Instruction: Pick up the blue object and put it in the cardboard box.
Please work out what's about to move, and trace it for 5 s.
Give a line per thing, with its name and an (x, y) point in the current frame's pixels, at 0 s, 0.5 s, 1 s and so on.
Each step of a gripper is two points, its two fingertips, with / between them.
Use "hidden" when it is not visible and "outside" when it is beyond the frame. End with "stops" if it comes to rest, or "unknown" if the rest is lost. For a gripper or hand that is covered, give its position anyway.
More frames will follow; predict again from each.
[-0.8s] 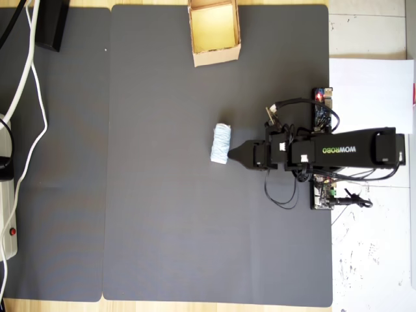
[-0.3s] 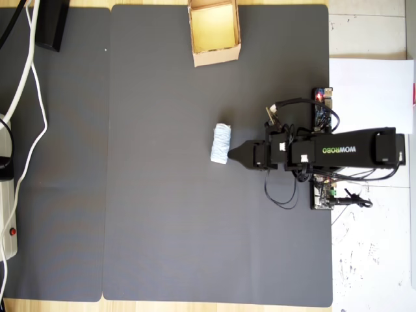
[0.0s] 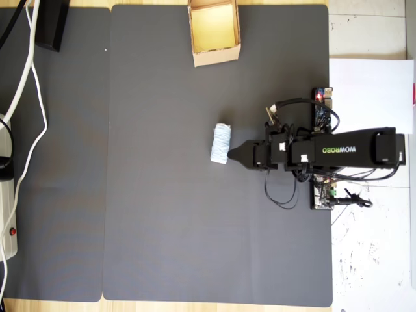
light blue twine spool: (221, 144) (221, 144) (221, 144) (221, 144) (220, 143) (219, 143) (219, 144) (216, 143) (226, 142) (228, 104) (220, 44)
black robot gripper: (228, 154)/(230, 155) (228, 154)/(230, 155) (228, 148)/(231, 149) (226, 143)/(232, 144) (218, 143)/(232, 145) (212, 143)/(232, 145) (208, 143)/(229, 145) (206, 143)/(224, 144) (216, 143)/(232, 144) (219, 100)/(232, 108) (212, 34)/(223, 51)

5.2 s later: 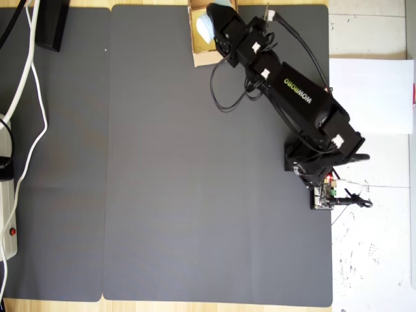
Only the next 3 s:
light blue twine spool: (215, 20) (216, 34) (216, 39) stops
black robot gripper: (208, 8)/(219, 29) (210, 4)/(221, 37) (207, 32)/(217, 62) (209, 90)/(219, 108) (218, 129)/(223, 133) (228, 136)/(231, 137) (228, 139)/(231, 140)

